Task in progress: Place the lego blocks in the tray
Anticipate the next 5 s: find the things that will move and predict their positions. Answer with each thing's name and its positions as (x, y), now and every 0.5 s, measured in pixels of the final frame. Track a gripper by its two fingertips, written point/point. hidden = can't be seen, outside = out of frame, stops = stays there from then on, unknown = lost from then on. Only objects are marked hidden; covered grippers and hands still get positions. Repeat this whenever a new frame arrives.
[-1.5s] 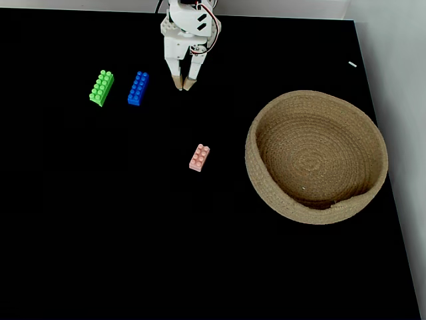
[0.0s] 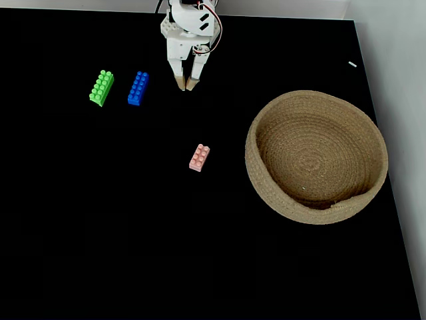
blue lego block: (138, 88) (138, 88) (138, 88) (138, 88) (138, 88) (138, 88) (137, 88) (131, 88) (144, 96) (197, 127) (250, 157)
white robot gripper: (183, 90)/(188, 90) (176, 90)/(191, 91) (170, 89)/(194, 92) (146, 79)/(179, 86) (126, 76)/(161, 85) (119, 85)/(153, 93) (121, 94)/(149, 101) (118, 101)/(134, 107) (133, 108)/(152, 112) (193, 124)/(220, 119) (253, 141)/(289, 127)

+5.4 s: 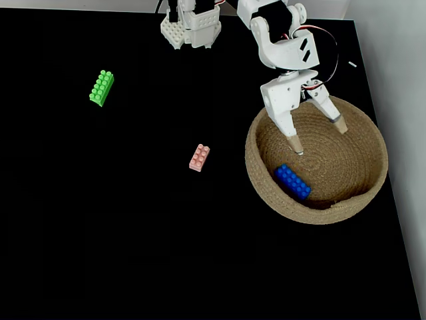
green lego block: (102, 88) (102, 88) (102, 88) (102, 88) (102, 88) (102, 88) (94, 87) (168, 108) (252, 125) (324, 133) (306, 172)
white robot gripper: (301, 154)/(344, 133) (205, 135)/(252, 128) (125, 89)/(165, 98) (80, 67)/(116, 85) (89, 79)/(122, 94) (90, 83)/(115, 97) (87, 85)/(102, 96) (159, 111)/(179, 114) (240, 133)/(264, 129) (312, 134)/(336, 123) (258, 143)/(300, 130)

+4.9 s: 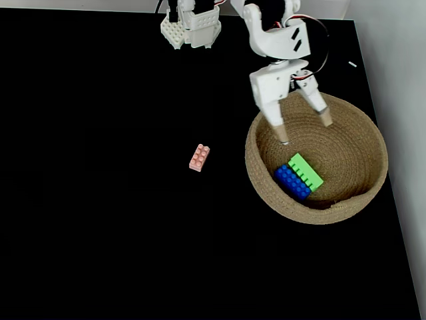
pink lego block: (199, 157) (199, 157) (199, 157) (199, 157) (199, 157) (198, 157) (195, 158) (204, 149) (279, 125) (328, 149) (331, 171)
white robot gripper: (286, 143)/(329, 125) (146, 141)/(184, 149) (160, 141)/(198, 151) (174, 143)/(210, 154) (179, 147)/(214, 158) (180, 152)/(210, 163) (184, 158)/(205, 167) (195, 154)/(213, 160) (270, 133)/(291, 130) (304, 128)/(340, 112) (249, 119)/(277, 107)

